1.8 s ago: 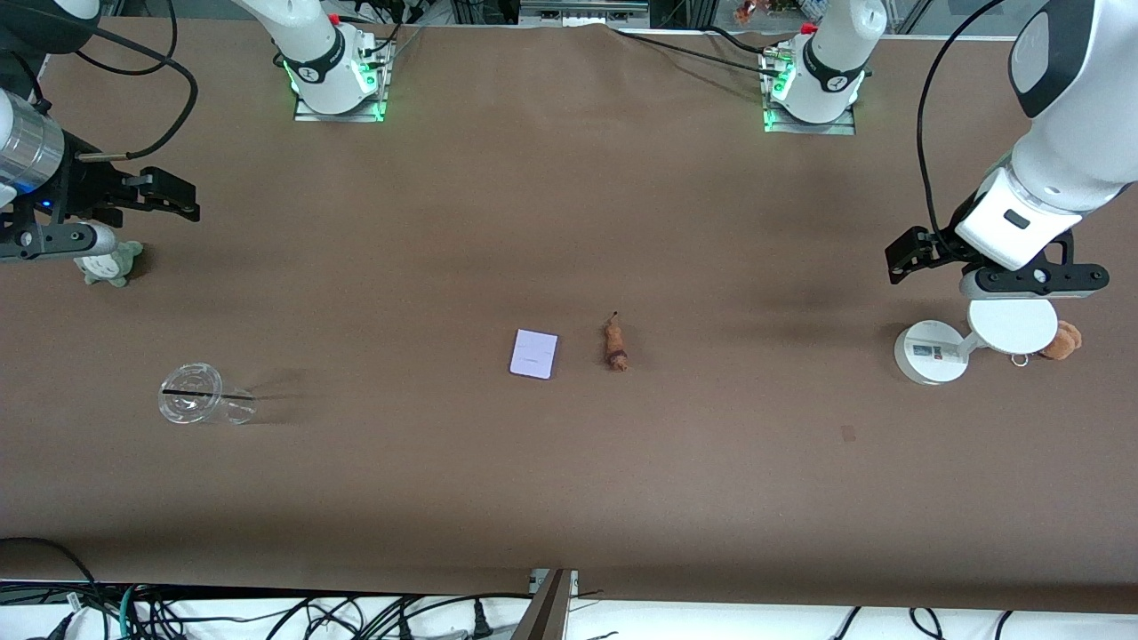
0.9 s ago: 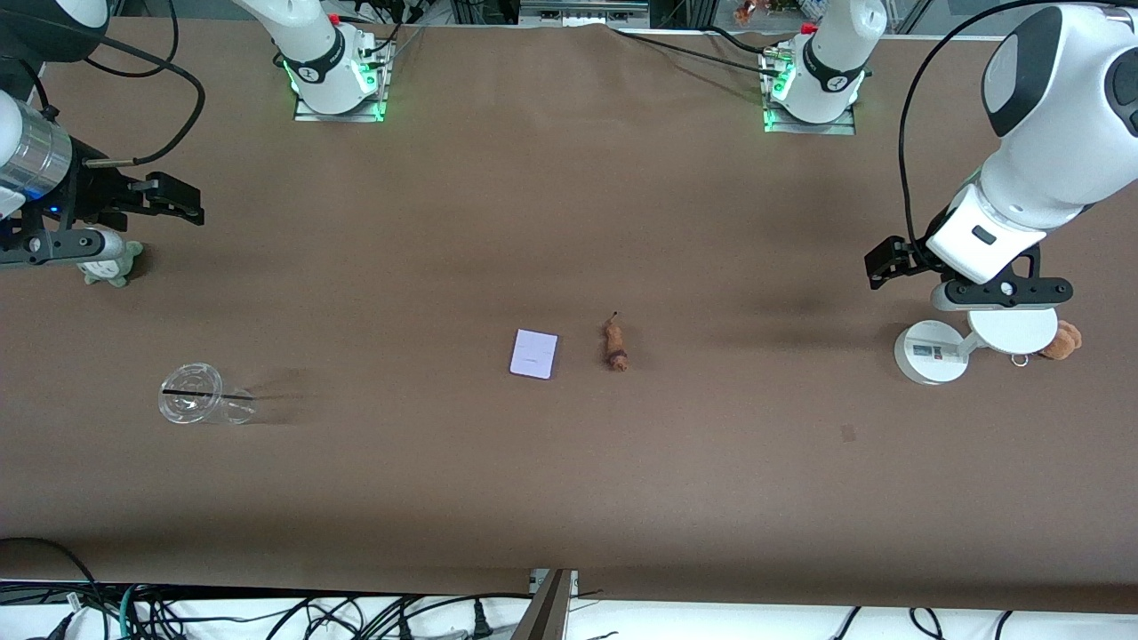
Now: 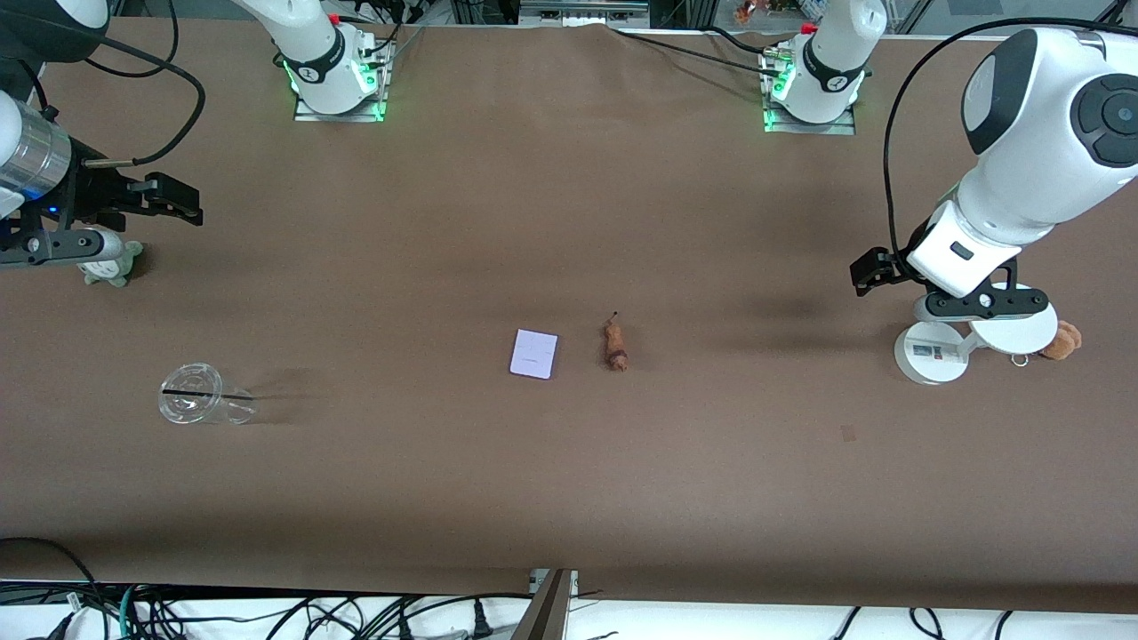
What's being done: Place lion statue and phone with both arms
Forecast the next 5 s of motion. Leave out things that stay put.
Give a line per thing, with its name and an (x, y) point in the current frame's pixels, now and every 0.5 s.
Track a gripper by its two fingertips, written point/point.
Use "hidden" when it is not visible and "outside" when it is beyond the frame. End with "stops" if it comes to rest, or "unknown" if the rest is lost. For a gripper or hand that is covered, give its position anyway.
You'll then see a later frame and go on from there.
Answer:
robot's left gripper: (860, 289)/(924, 287) (859, 291)/(923, 288) (848, 293)/(911, 289) (832, 299)/(895, 293) (833, 299)/(895, 294) (797, 317)/(855, 307) (705, 335)/(759, 319) (594, 352)/(640, 332) (598, 367)/(641, 346) (608, 362)/(626, 353) (640, 380)/(657, 371)
robot's right gripper: (126, 225)/(197, 219) (124, 225)/(195, 220) (123, 225)/(194, 220) (123, 225)/(194, 220) (121, 225)/(192, 220) (121, 225)/(192, 220) (121, 225)/(191, 220) (120, 225)/(191, 221) (124, 229)/(194, 224) (151, 253)/(217, 249) (181, 265)/(246, 260)

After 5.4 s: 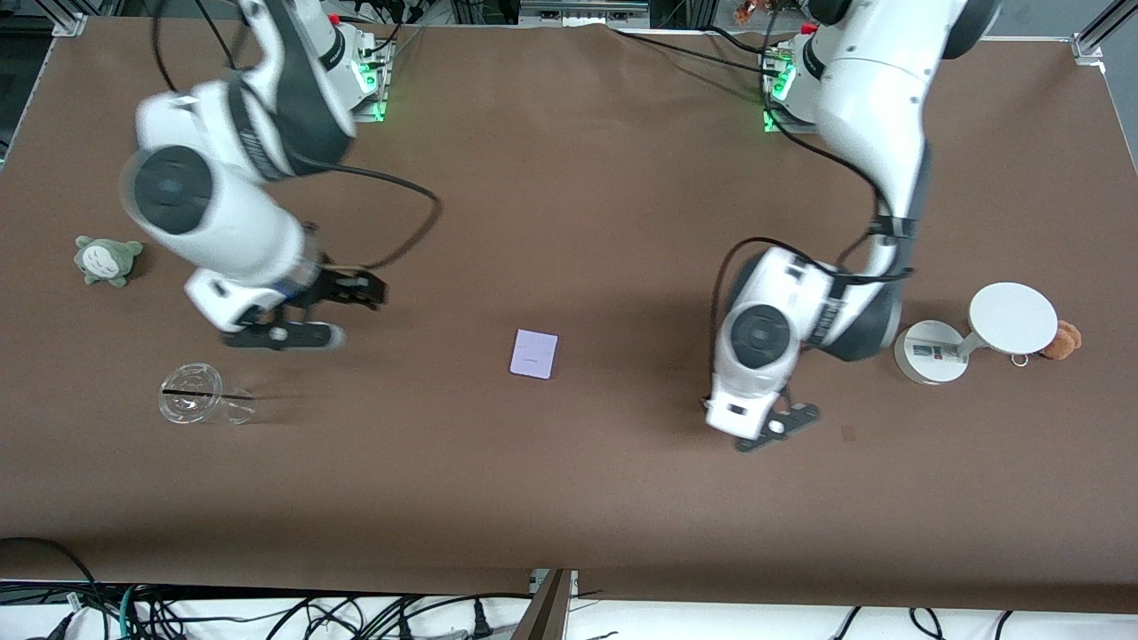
brown lion statue: hidden (834, 385) (850, 387) (854, 394) stops
lavender folded phone: (533, 354) (533, 354) (533, 354) (533, 354) (533, 354) (533, 354) (533, 354) (466, 380) (388, 397) (320, 400) (294, 403)
robot's left gripper: (731, 405)/(749, 397) (843, 416)/(864, 411) (838, 402)/(858, 400) (844, 402)/(863, 400) (836, 402)/(871, 398) (831, 403)/(882, 397) (843, 397)/(896, 390) (847, 389)/(902, 382) (850, 386)/(906, 380) (851, 385)/(907, 380) (879, 361)/(941, 356)
robot's right gripper: (310, 304)/(371, 304) (477, 330)/(528, 337) (496, 359)/(543, 369) (501, 368)/(547, 377) (509, 363)/(554, 371) (513, 362)/(558, 369) (515, 365)/(553, 370) (459, 395)/(501, 397) (353, 414)/(396, 412) (290, 415)/(334, 413) (273, 419)/(315, 415)

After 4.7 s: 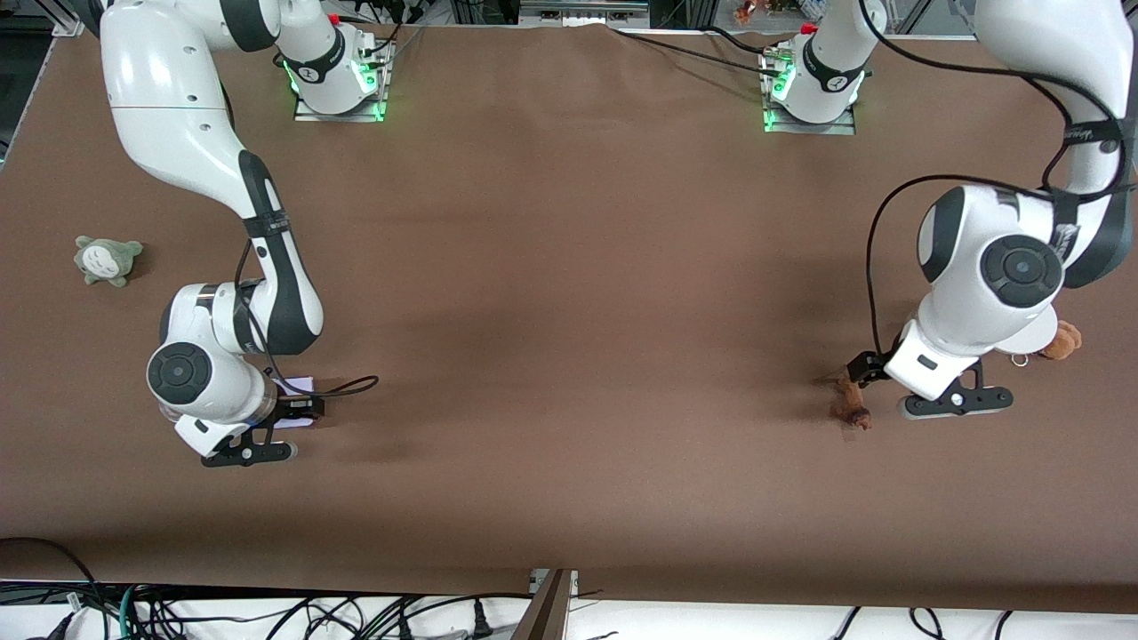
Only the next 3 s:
robot's left gripper: (861, 382)/(919, 376) (897, 333)/(962, 328) (908, 301)/(975, 297) (913, 296)/(981, 292) (925, 296)/(994, 292) (939, 277)/(1013, 272) (945, 274)/(1019, 274)
robot's right gripper: (268, 417)/(311, 414) (273, 420)/(315, 416) (271, 423)/(314, 418) (237, 440)/(293, 434) (168, 369)/(234, 363) (124, 273)/(197, 265) (104, 212)/(178, 204)

